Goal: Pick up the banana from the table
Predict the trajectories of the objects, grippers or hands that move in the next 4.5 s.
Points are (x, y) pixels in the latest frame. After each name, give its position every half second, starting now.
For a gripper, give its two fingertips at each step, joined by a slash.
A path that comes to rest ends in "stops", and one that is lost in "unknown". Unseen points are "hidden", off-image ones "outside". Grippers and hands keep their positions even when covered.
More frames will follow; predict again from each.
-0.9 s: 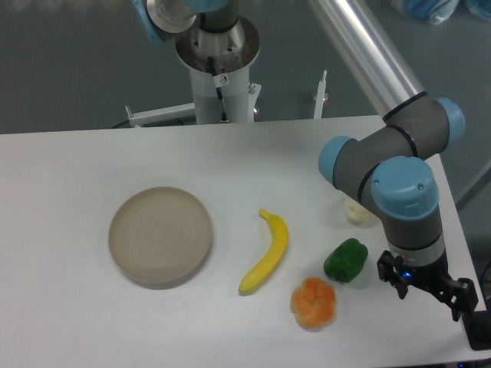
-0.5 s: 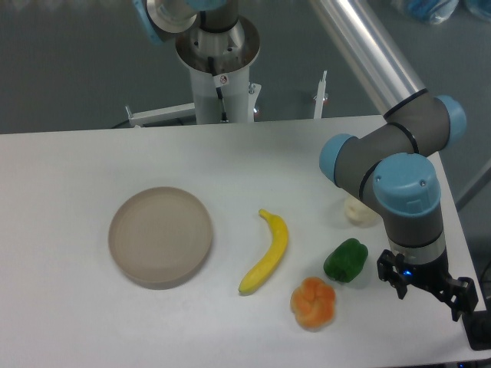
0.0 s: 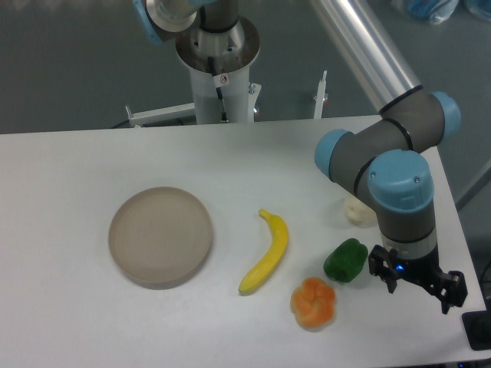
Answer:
yellow banana: (269, 254) (269, 254) (269, 254) (269, 254) (266, 254) (263, 254) (265, 256) (300, 250) (349, 234) (365, 227)
gripper: (445, 310)/(395, 290) (396, 266)/(348, 254) (333, 257)/(291, 242) (300, 257)/(262, 242) (287, 259)/(251, 243) (279, 260)/(259, 251) (276, 261)/(266, 257) (303, 263)/(296, 260) (368, 240)/(360, 236) (378, 237)/(369, 233)

